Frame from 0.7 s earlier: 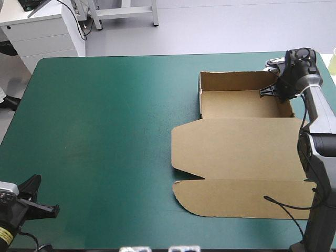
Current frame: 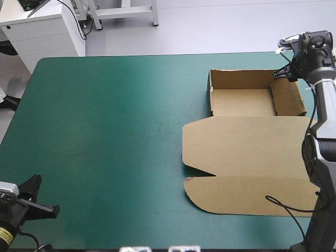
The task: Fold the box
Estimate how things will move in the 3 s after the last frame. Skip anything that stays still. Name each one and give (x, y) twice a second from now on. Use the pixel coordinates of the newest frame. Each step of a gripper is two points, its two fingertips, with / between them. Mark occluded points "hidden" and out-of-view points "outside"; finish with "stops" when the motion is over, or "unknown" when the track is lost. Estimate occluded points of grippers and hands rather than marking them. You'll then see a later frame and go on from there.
left gripper: (39, 176)/(58, 210) (40, 175)/(59, 210) (41, 174)/(60, 209) (41, 173)/(60, 208) (44, 174)/(61, 209) (50, 178)/(66, 213) (51, 180)/(67, 214)
right gripper: (274, 75)/(297, 72) (287, 61)/(328, 44) (299, 139)/(328, 113) (292, 196)/(315, 163) (281, 234)/(302, 195) (274, 233)/(292, 196) (271, 234)/(289, 196)

